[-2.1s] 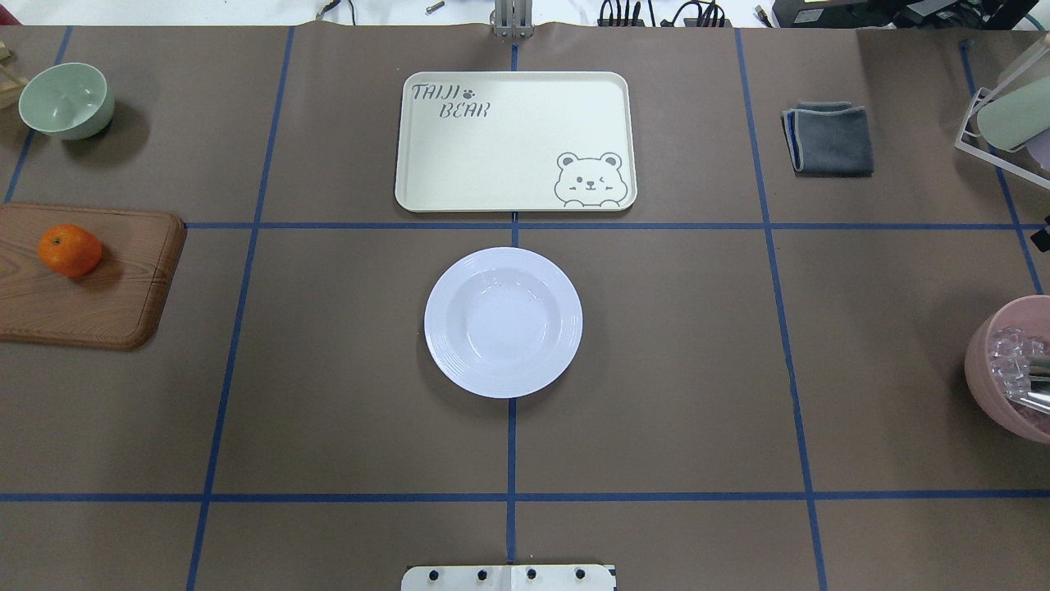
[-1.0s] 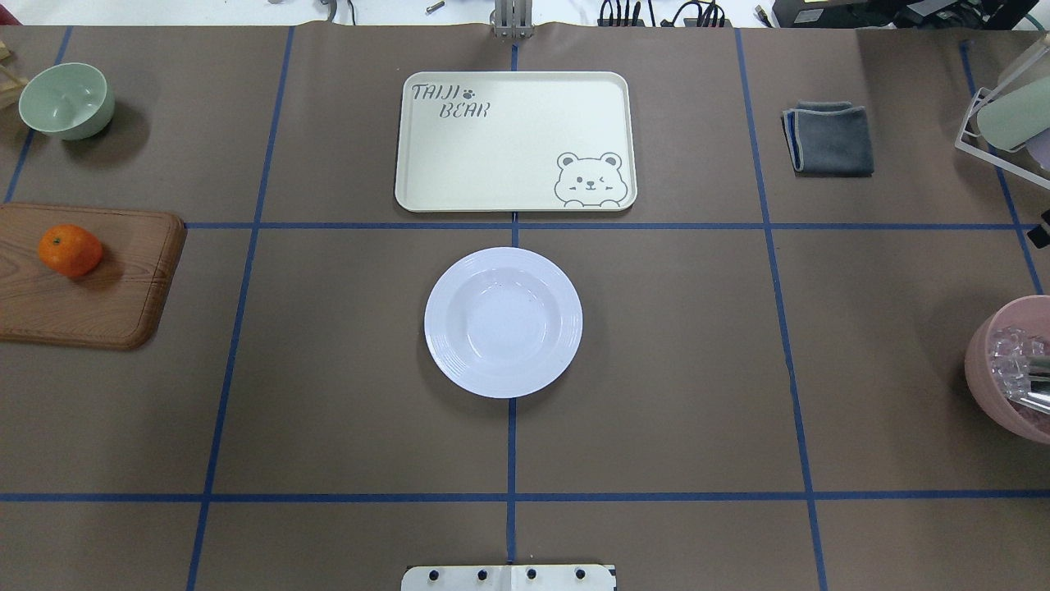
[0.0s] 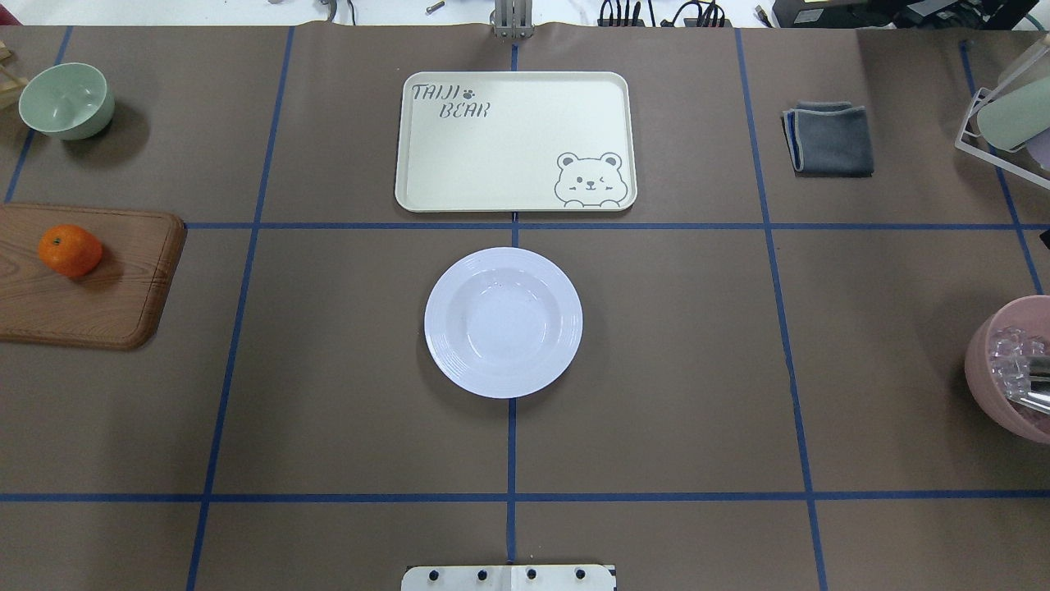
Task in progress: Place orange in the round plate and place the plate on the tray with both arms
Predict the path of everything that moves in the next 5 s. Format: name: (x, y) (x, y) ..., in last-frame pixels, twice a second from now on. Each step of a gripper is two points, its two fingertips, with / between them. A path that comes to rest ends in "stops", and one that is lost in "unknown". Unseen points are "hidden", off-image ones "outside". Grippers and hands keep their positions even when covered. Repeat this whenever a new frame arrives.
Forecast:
orange: (69, 250) (69, 250) (69, 250) (69, 250) (69, 250) (69, 250) (69, 250) (89, 247) (148, 239) (221, 235) (369, 264)
robot's left gripper: outside outside outside/(38, 244) (12, 238)/(69, 251) (34, 242)/(89, 254) (37, 243)/(91, 254) (44, 241)/(98, 253) (52, 244)/(100, 254) (82, 231)/(124, 234) (205, 237)/(248, 229) (351, 266)/(397, 252)
robot's right gripper: (1048, 244)/outside (1040, 238)/outside (1023, 248)/outside (1000, 264)/(1048, 239) (989, 269)/(1037, 244) (985, 271)/(1033, 245) (985, 271)/(1032, 245) (983, 273)/(1031, 247) (982, 273)/(1029, 247) (975, 270)/(1023, 245) (909, 263)/(963, 246)

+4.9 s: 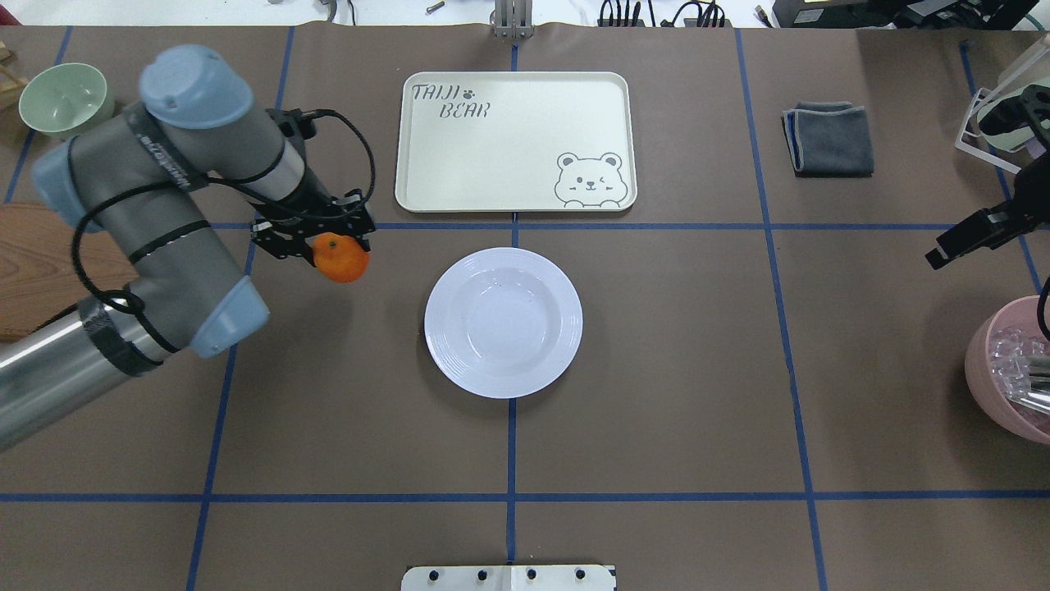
orange: (340, 256) (442, 283) (488, 307) (506, 321) stops
robot's left gripper: (315, 260)/(361, 247) (422, 284)/(468, 269) (476, 308)/(522, 295) (481, 324)/(526, 312) (480, 324)/(525, 313) (469, 324)/(527, 309) (427, 298)/(488, 280) (354, 263)/(417, 243) (335, 254)/(398, 232) stops
robot's right gripper: (933, 263)/(985, 244) (841, 270)/(897, 256) (762, 288)/(820, 279) (705, 296)/(764, 290) (672, 299)/(732, 296) (650, 297)/(710, 295) (612, 288)/(671, 294) (578, 268)/(625, 293) (554, 270)/(591, 306) (549, 284)/(581, 322) (548, 285)/(580, 323)

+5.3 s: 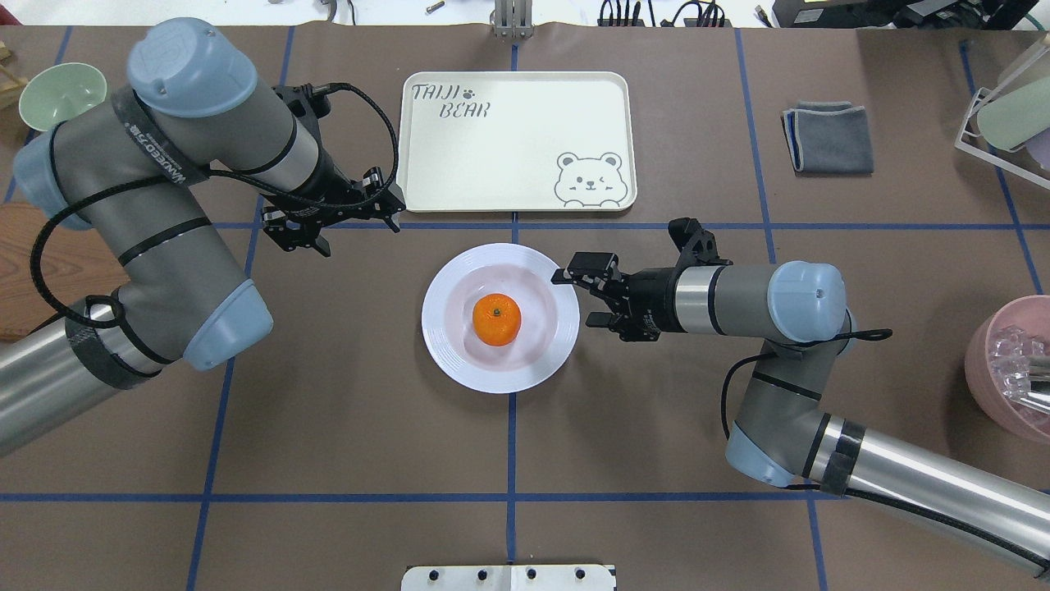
orange: (497, 318) (497, 318) (497, 318) (491, 315) (482, 292) (480, 268) (488, 221) (503, 167) (515, 136) (519, 120) (518, 117)
round white plate: (500, 318) (500, 318) (500, 318) (494, 315) (489, 306) (489, 287) (497, 241) (503, 186) (509, 151) (511, 133) (508, 130)
robot's left gripper: (331, 249)/(394, 228) (331, 250)/(393, 228) (330, 250)/(393, 229) (330, 249)/(393, 228) (330, 249)/(393, 227) (329, 241)/(393, 219) (308, 229)/(372, 204) (280, 234)/(345, 208) stops
robot's right gripper: (553, 280)/(585, 319) (547, 301)/(580, 338) (537, 310)/(567, 343) (533, 321)/(552, 342) (535, 324)/(540, 329) (533, 300)/(536, 303) (542, 265)/(543, 268) (529, 214)/(530, 217) (527, 183)/(527, 186) (521, 161)/(521, 165) (517, 155)/(518, 168)

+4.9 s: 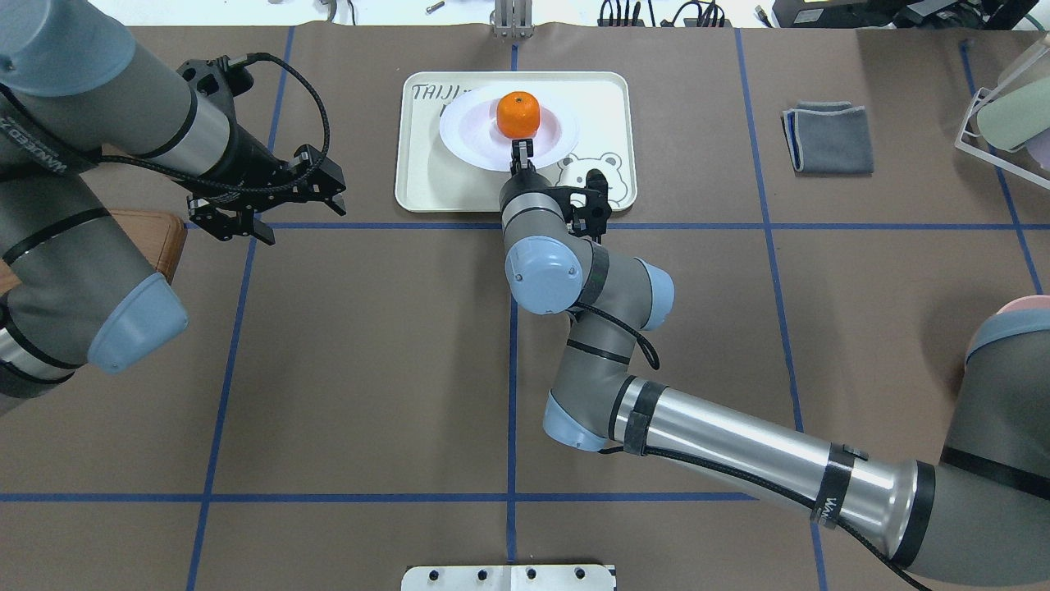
robot's left gripper: (276, 236)/(341, 210) (277, 237)/(342, 212) (278, 237)/(342, 212) (255, 231)/(320, 212) (142, 218)/(210, 214) outside/(65, 207) outside outside outside outside outside
robot's right gripper: (518, 158)/(519, 164) (511, 143)/(515, 189) (527, 164)/(536, 221) (592, 175)/(621, 226) (748, 131)/(791, 171) (933, 148)/(986, 155) outside outside outside outside outside

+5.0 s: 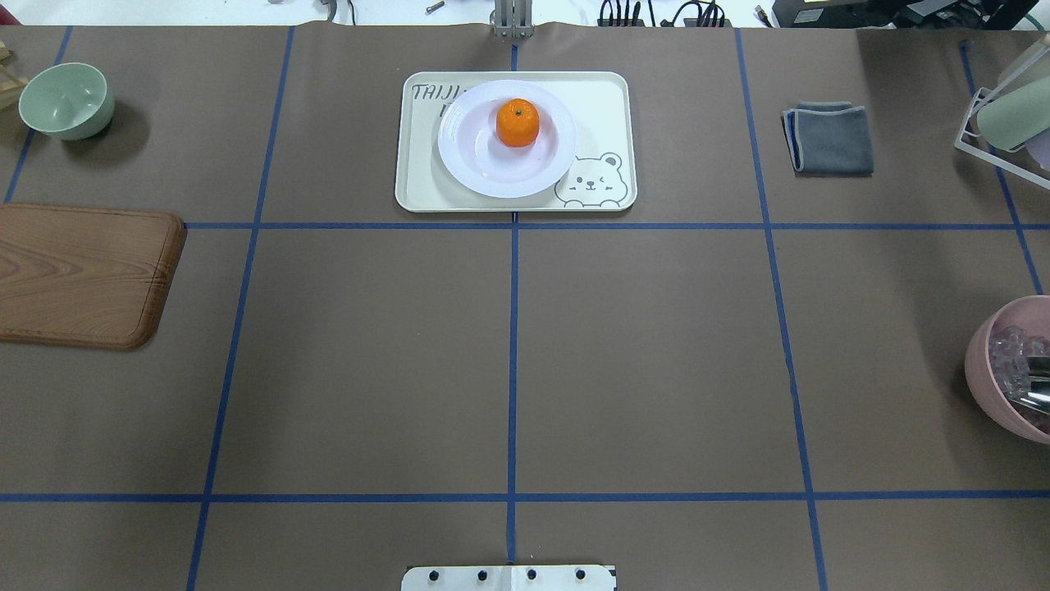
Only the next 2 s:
robot's right gripper: outside outside outside outside (1048, 207)/outside

